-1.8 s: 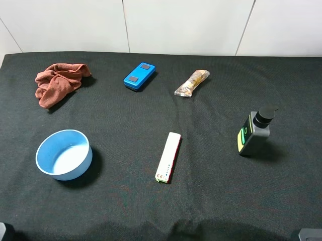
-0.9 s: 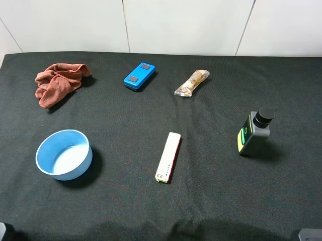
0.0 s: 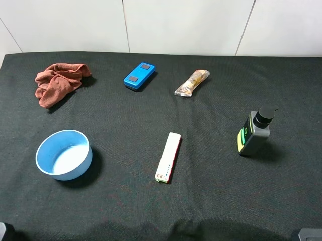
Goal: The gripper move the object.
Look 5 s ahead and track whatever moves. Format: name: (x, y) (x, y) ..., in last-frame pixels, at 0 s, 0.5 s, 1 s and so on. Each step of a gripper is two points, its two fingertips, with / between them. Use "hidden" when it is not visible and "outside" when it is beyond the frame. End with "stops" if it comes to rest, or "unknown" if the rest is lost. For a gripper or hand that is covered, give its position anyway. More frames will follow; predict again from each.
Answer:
black robot gripper: outside (312, 98)/(321, 105) (267, 88)/(321, 94) (216, 83)/(274, 87) (165, 77)/(226, 80) (151, 100)/(210, 99) (143, 121)/(196, 117) (143, 140)/(191, 135) (147, 150)/(191, 144) (150, 156)/(191, 150) (155, 159)/(186, 153)

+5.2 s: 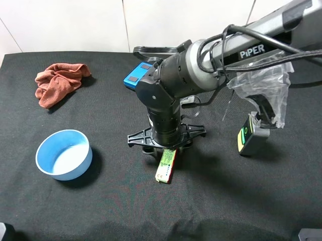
long white and green box: (168, 157) (170, 157) (171, 155) (173, 149) (176, 145) (182, 138) (192, 117) (205, 91) (220, 76) (223, 69) (217, 70)
black robot gripper: (157, 160)/(181, 155) (164, 158)/(176, 156) (165, 155)/(177, 153) (166, 150)/(179, 147) (169, 146)/(182, 144) (173, 142)/(187, 139) (183, 121)/(197, 119) (197, 93)/(210, 92) (213, 78)/(226, 77) (218, 70)/(230, 69) (211, 72)/(223, 70)

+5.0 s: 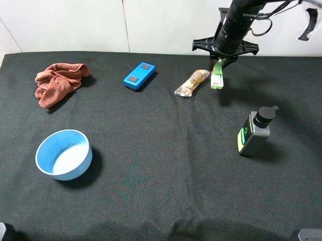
long white and green box: (217, 70) (217, 74) (219, 78) (220, 80) stops
black robot gripper: (211, 72)/(222, 70) (212, 75)/(223, 73) (214, 77)/(225, 76) (215, 79)/(226, 77) (208, 79)/(234, 78) (208, 76)/(240, 75) (212, 72)/(245, 71) (216, 67)/(251, 65) (223, 58)/(262, 56) (232, 44)/(276, 41) (257, 49)/(307, 46)

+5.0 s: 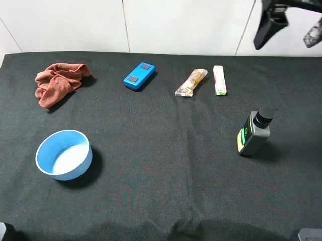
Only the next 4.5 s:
black robot gripper: (257, 49)/(307, 46) (286, 48)/(321, 48) outside outside outside outside outside outside outside outside

